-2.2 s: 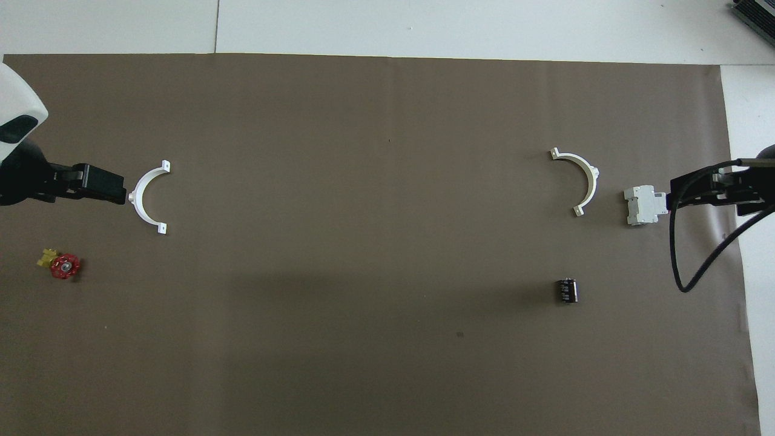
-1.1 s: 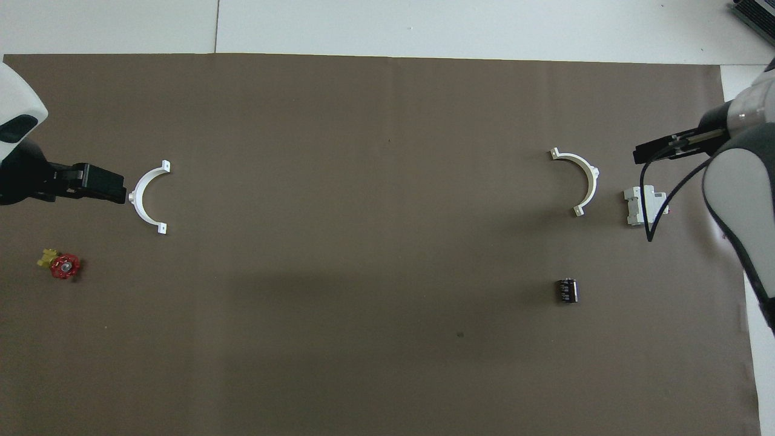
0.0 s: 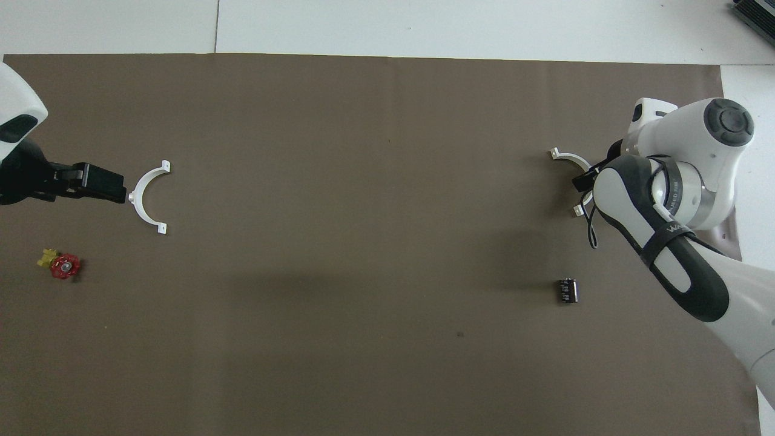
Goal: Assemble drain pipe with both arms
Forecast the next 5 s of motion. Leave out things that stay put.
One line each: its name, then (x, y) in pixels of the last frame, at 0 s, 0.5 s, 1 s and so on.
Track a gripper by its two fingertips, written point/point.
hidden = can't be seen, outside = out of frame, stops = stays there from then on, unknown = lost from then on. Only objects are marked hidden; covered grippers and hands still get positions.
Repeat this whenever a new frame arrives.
white half-ring pipe clamp: (579, 180) (578, 180) (540, 180) (462, 199) (393, 226) (387, 229) stops
robot's right gripper: (611, 159)/(580, 180) (595, 167)/(583, 174) (566, 165)/(558, 167) (468, 195)/(458, 196) (413, 225)/(404, 225) (407, 227)/(398, 227) (408, 224)/(399, 224) (409, 224)/(400, 225) (409, 225)/(400, 225) (412, 224)/(395, 225) (460, 198)/(413, 196)

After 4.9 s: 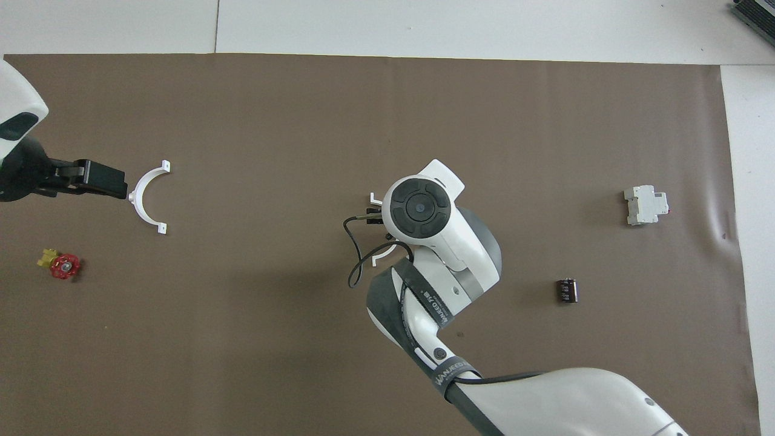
white half-ring pipe clamp: (149, 197) (149, 197) (149, 197) (149, 197) (149, 197) (149, 197) (149, 197) (149, 197) (149, 197) (150, 197) (166, 196)
robot's left gripper: (115, 187)/(48, 186) (137, 184)/(77, 184) (153, 192)/(102, 194) (142, 201)/(95, 202) (155, 210)/(111, 212) (158, 204)/(116, 217) (158, 202)/(117, 217) (156, 201)/(115, 216) (157, 201)/(116, 217) (153, 204)/(134, 213) (154, 205)/(151, 206)
robot's right gripper: (436, 209)/(392, 209) (610, 170)/(551, 164) (739, 194)/(670, 188) (747, 204)/(681, 197) (737, 201)/(670, 197) (731, 201)/(664, 197) stops

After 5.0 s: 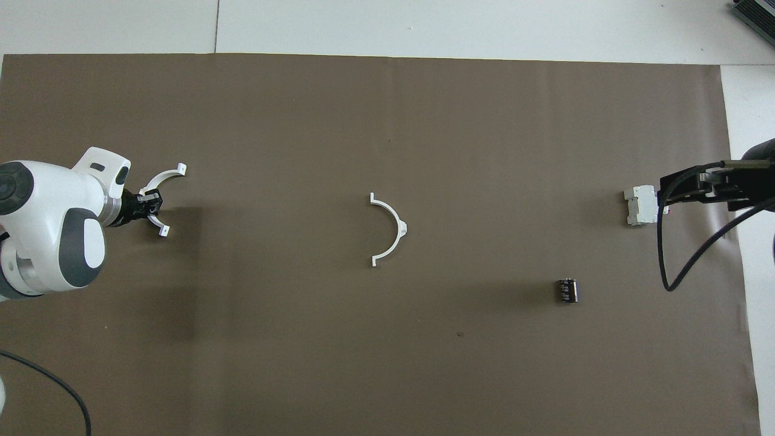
white half-ring pipe clamp: (160, 197) (234, 181) (295, 195) (330, 208) (340, 212) (337, 215) (341, 219) (346, 223) (350, 227) stops
robot's left gripper: (152, 206)/(149, 207) (225, 192)/(222, 193) (294, 209)/(291, 211) (334, 223)/(331, 225) (335, 228)/(333, 230) (331, 227)/(328, 229) (330, 229)/(328, 232) (340, 235)/(337, 237) (346, 238)/(343, 240) stops

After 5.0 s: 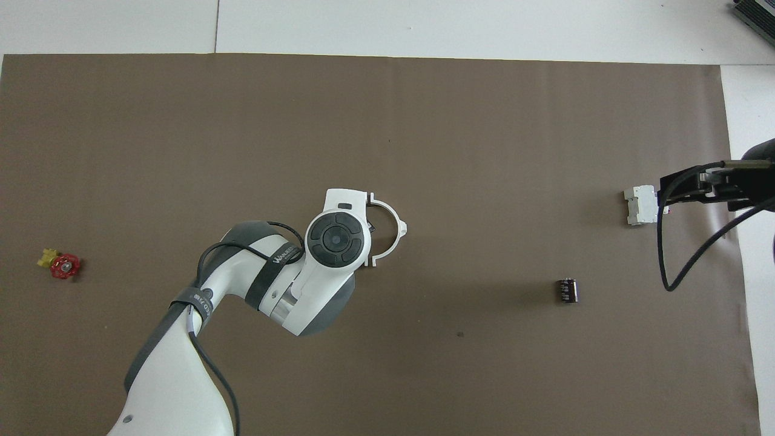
robot's left gripper: (346, 242)/(343, 244) (350, 244)/(347, 246) (350, 244)/(347, 246) (361, 233)/(335, 255) (360, 228)/(328, 256) (325, 205)/(284, 228) (217, 187)/(162, 200) (139, 183)/(79, 189) (124, 186)/(63, 184) (109, 187)/(45, 184) (76, 206)/(0, 200)

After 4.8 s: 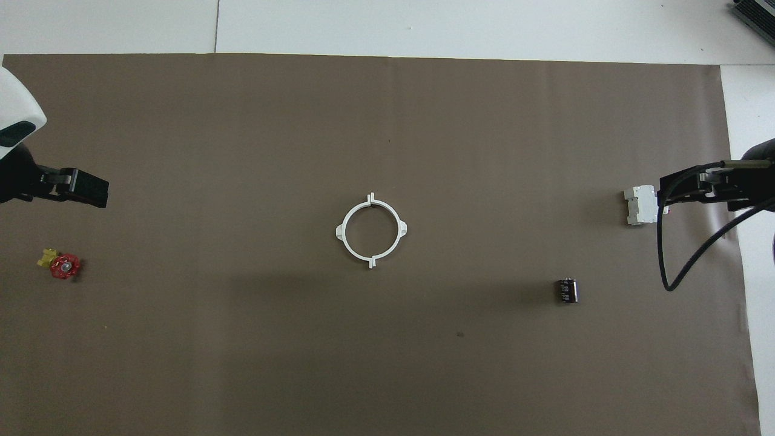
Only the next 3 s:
robot's left gripper: (94, 197)/(23, 192) (86, 207)/(14, 199) (116, 196)/(51, 189) (112, 198)/(46, 190) (113, 193)/(47, 185) (120, 190)/(55, 182) (119, 180)/(53, 172)

